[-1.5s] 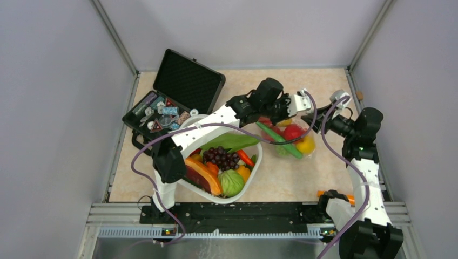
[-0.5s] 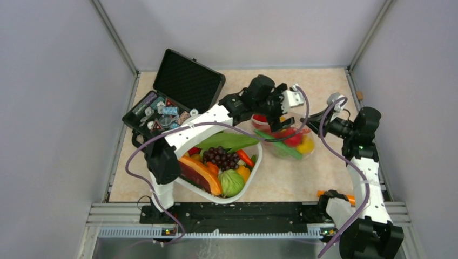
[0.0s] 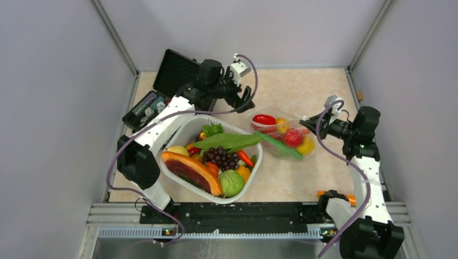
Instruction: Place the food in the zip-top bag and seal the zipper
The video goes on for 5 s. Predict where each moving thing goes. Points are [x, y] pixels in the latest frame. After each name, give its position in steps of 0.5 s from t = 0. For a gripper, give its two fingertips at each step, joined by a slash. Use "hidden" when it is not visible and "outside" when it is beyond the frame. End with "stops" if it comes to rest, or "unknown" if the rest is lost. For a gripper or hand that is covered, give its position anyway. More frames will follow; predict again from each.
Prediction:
clear zip-top bag with toy food: [283, 133] [283, 133] [283, 132] [281, 129] [278, 124] [279, 128] [279, 131] stops
robot's left gripper: [242, 91]/[254, 105] [245, 114]/[251, 120] [250, 119]/[250, 119] [257, 93]/[257, 93] [247, 103]/[254, 108] [278, 90]/[279, 110] [299, 104]/[296, 119] [306, 106]/[303, 121] [305, 116]/[303, 121] [305, 118]/[305, 119] [301, 119]/[301, 119]
robot's right gripper: [300, 121]/[300, 121] [300, 121]/[300, 121] [301, 120]/[301, 119] [305, 112]/[305, 112] [300, 117]/[300, 117] stops

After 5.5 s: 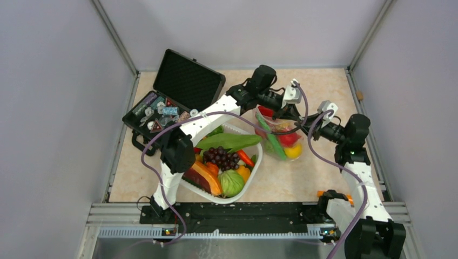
robot's left gripper: [300, 119]/[300, 119] [300, 120]/[300, 120] [298, 119]/[298, 119] [293, 120]/[293, 120] [293, 120]/[293, 120] [293, 121]/[293, 121] [292, 120]/[292, 120] [287, 118]/[287, 118] [284, 117]/[284, 117] [291, 122]/[291, 122] [292, 123]/[292, 123]

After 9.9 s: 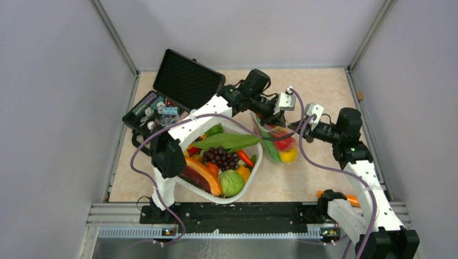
robot's left gripper: [286, 126]/[286, 126] [285, 123]/[285, 123] [283, 123]/[283, 123] [274, 120]/[274, 120] [285, 125]/[285, 125] [289, 126]/[289, 126] [289, 127]/[289, 127] [289, 126]/[289, 126] [282, 125]/[282, 125] [277, 114]/[277, 128] [284, 112]/[283, 129]
robot's right gripper: [288, 125]/[288, 125] [289, 124]/[289, 123] [289, 124]/[289, 124] [291, 124]/[291, 123] [289, 127]/[294, 118] [289, 128]/[291, 124] stops

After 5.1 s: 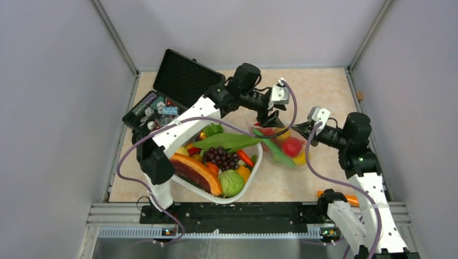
clear zip-top bag with toy food: [281, 143] [282, 144] [283, 144] [283, 144] [282, 143] [279, 140] [276, 138] [276, 132] [278, 139] stops
robot's left gripper: [286, 112]/[284, 127] [286, 119]/[285, 129] [287, 124]/[287, 124] [284, 123]/[284, 123] [276, 122]/[276, 122] [272, 120]/[272, 120] [267, 117]/[267, 117] [276, 116]/[276, 116] [282, 122]/[282, 122] stops
robot's right gripper: [292, 126]/[292, 126] [292, 126]/[293, 126] [293, 126]/[293, 125] [294, 125]/[294, 125] [293, 125]/[294, 125] [294, 122]/[295, 122] [295, 120]/[296, 119] [293, 123]/[298, 114] [290, 125]/[293, 119] [288, 129]/[292, 122] [288, 128]/[291, 123]

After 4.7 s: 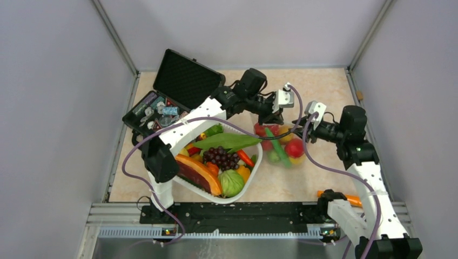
robot's left gripper: [283, 123]/[283, 123] [285, 123]/[285, 123] [286, 123]/[286, 123] [286, 124]/[286, 124] [280, 123]/[280, 123] [272, 121]/[272, 121] [283, 122]/[283, 122] [285, 127]/[285, 127] [284, 125]/[284, 125] [279, 125]/[279, 125] [273, 108]/[274, 130]

